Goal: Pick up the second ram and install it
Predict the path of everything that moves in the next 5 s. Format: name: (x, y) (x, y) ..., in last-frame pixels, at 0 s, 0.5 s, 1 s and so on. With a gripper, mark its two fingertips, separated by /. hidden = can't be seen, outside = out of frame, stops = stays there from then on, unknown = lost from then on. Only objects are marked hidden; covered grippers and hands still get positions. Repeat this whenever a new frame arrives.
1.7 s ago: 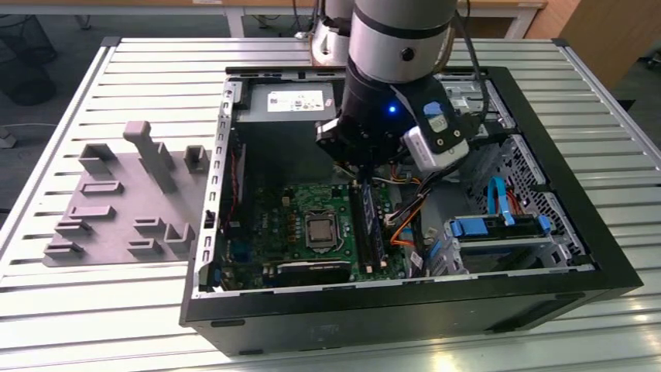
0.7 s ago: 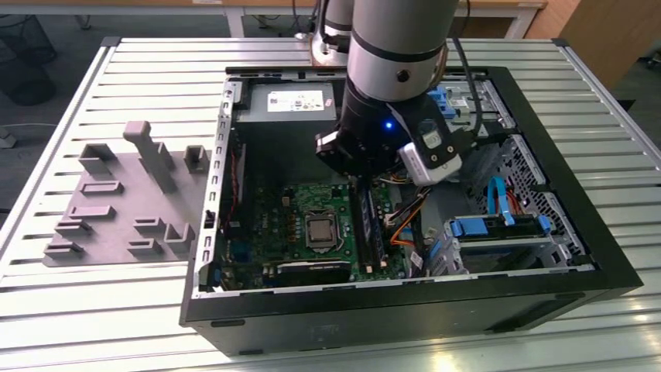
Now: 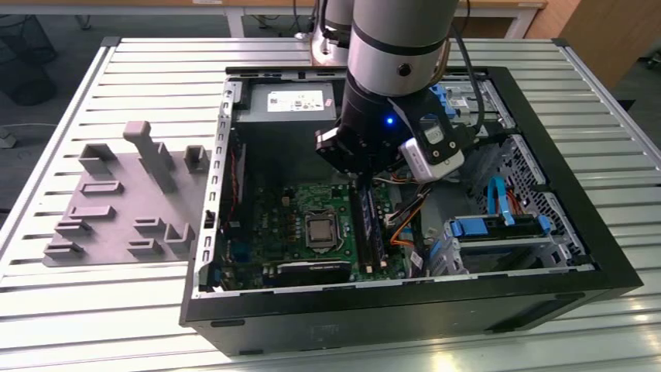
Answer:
RAM stick: (366, 189) (366, 189) (365, 190) (365, 193) (364, 195) (364, 198) (362, 202) stops
gripper: (362, 187)/(359, 187) (362, 187)/(359, 187) (362, 188)/(360, 188) (362, 190)/(359, 190) (361, 192)/(359, 192) (361, 195)/(358, 195) (360, 197)/(358, 198) stops

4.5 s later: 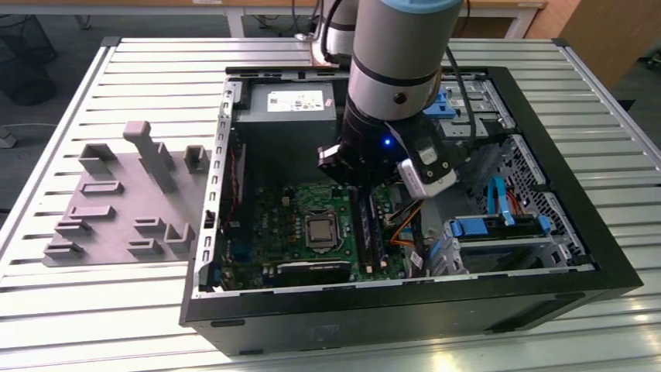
RAM stick: (364, 204) (363, 206) (363, 208) (362, 211) (362, 213) (362, 214) (362, 216) stops

